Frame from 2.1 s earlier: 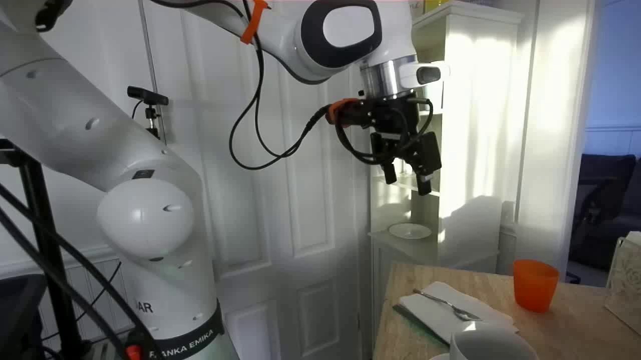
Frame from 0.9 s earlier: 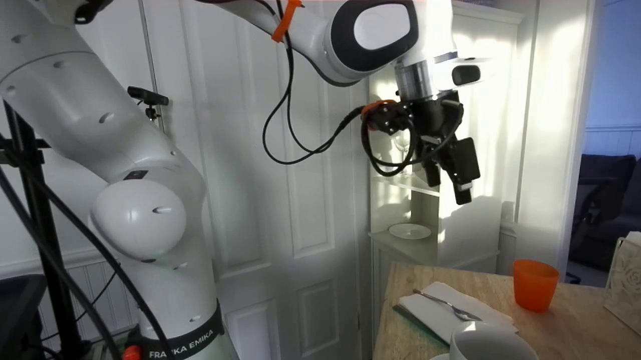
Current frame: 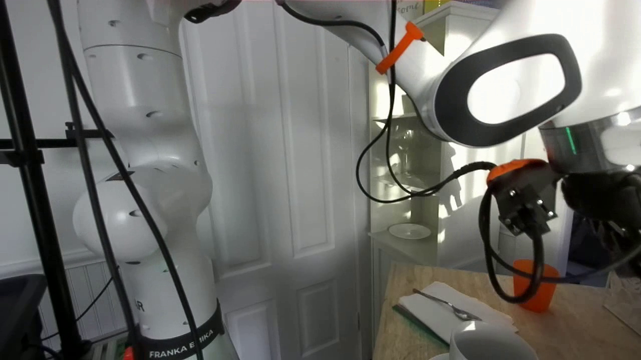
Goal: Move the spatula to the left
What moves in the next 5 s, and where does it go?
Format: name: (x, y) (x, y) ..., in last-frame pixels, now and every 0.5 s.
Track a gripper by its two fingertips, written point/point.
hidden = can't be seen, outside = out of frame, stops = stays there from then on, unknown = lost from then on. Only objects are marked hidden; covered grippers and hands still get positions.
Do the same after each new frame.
gripper: outside/(632, 277) outside outside outside outside outside outside outside outside outside outside

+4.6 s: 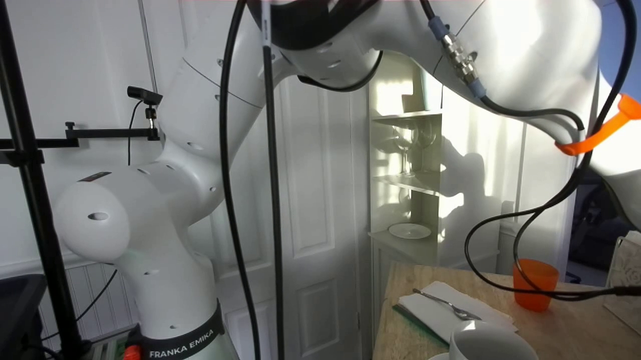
black slotted spatula: hidden hidden hidden hidden (581, 350) (590, 319) (599, 289) (601, 264) (590, 251) (581, 241) (582, 241)

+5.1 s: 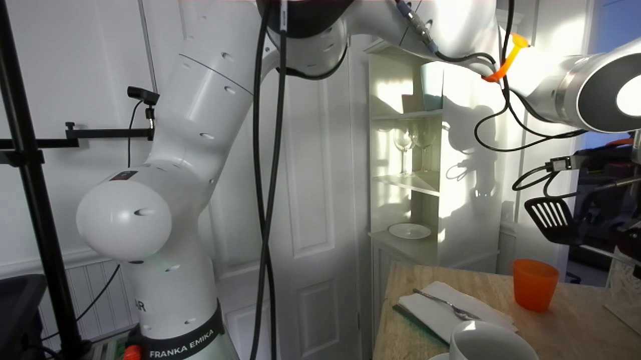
black slotted spatula: (582, 241) (580, 245) (579, 250) (581, 256) (586, 267) (589, 284) (590, 294) (588, 301) stops
gripper: outside outside (633, 288)/outside (613, 289)/(627, 290) (615, 297)/(630, 298) (618, 317)/(634, 319) (620, 331)/(636, 333) (616, 334)/(632, 336) (604, 334)/(624, 337) (595, 331)/(632, 337) (589, 328)/outside

